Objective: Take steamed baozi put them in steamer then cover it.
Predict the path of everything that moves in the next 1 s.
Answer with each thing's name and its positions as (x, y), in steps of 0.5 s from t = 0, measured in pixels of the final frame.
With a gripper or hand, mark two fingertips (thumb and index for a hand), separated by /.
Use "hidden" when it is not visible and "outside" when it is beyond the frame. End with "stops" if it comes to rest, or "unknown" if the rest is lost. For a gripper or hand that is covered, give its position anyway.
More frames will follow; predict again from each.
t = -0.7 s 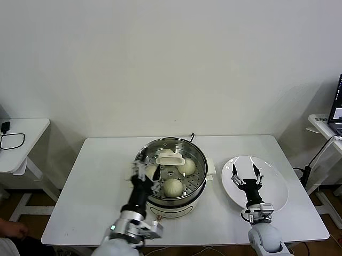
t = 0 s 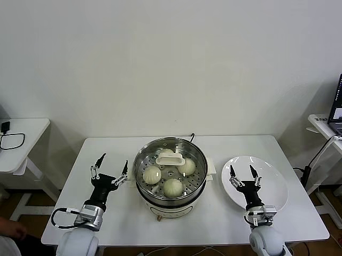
human hand: (25, 233)/(22, 238) (30, 224)/(27, 229) (38, 223)/(43, 224)
robot's left gripper: (105, 153)/(128, 160) (99, 158)/(122, 163) (96, 161)/(119, 165)

